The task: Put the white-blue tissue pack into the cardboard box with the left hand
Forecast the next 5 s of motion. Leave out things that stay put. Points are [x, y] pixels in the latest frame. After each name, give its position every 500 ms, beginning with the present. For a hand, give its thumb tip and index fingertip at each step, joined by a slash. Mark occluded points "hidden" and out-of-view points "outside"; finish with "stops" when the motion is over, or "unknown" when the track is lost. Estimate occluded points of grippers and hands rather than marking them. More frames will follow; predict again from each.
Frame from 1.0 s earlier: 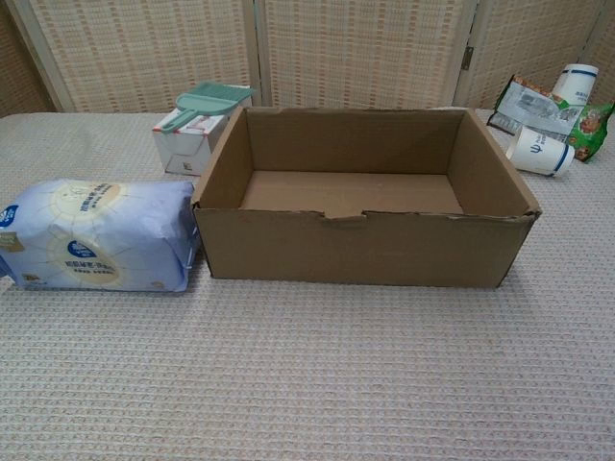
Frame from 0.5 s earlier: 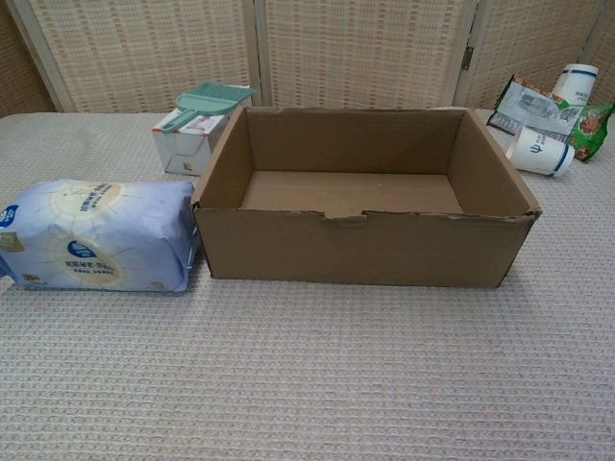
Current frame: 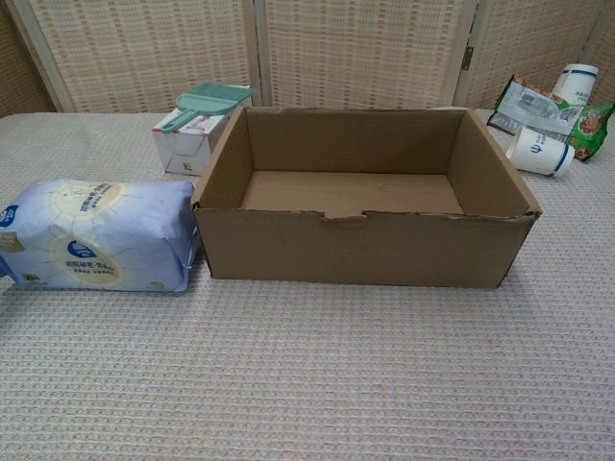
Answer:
white-blue tissue pack: [99, 235] [99, 235] [99, 235] [99, 235] [98, 236] [82, 218] [53, 161] [89, 73] [236, 38] [342, 75] [337, 103]
left five-fingered robot hand: outside [36, 234]/[85, 112] [70, 245]/[121, 137] [86, 259]/[139, 170] [83, 268]/[142, 186] [68, 238]/[121, 169] [37, 177]/[90, 110] [75, 88]/[127, 18] [224, 50]/[259, 0] [323, 108]/[358, 0] [321, 135]/[353, 39]

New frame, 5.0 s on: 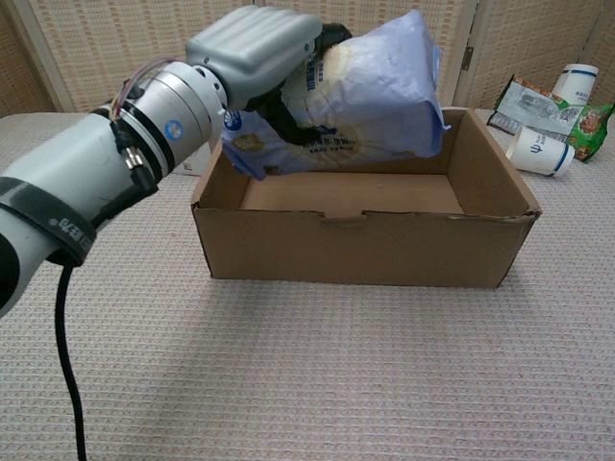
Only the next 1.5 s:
white-blue tissue pack: [337, 103] [340, 176] [341, 190] [341, 190]
left five-fingered robot hand: [321, 135]/[353, 39] [316, 142]/[360, 29] [205, 89]/[254, 9] outside

